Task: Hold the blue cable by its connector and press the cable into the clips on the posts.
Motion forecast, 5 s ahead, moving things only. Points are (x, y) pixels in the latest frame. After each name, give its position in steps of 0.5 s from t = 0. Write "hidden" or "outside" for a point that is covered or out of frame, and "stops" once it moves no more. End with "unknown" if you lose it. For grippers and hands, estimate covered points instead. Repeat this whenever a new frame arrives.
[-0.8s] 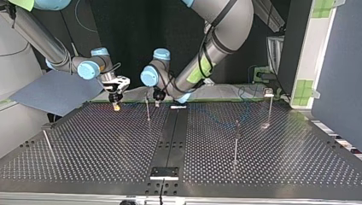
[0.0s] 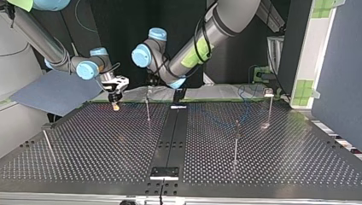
robot's left gripper: (152, 89) (151, 91) (150, 91) (151, 91) (153, 89) (149, 81) (157, 82) (161, 76) (169, 72) (185, 68) (193, 64)
robot's right gripper: (119, 105) (119, 105) (119, 105) (119, 105) (119, 105) (118, 105) (118, 105) (118, 105) (118, 105) (117, 105) (110, 107)

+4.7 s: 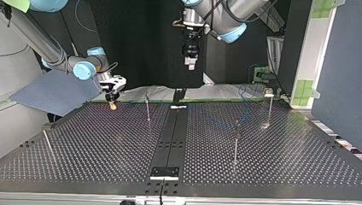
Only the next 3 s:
blue cable: (196, 110) (192, 111) (189, 113) (186, 114) stops
robot's left gripper: (190, 66) (197, 61) (205, 53) stops
robot's right gripper: (116, 104) (105, 109) (94, 117) (85, 124) stops

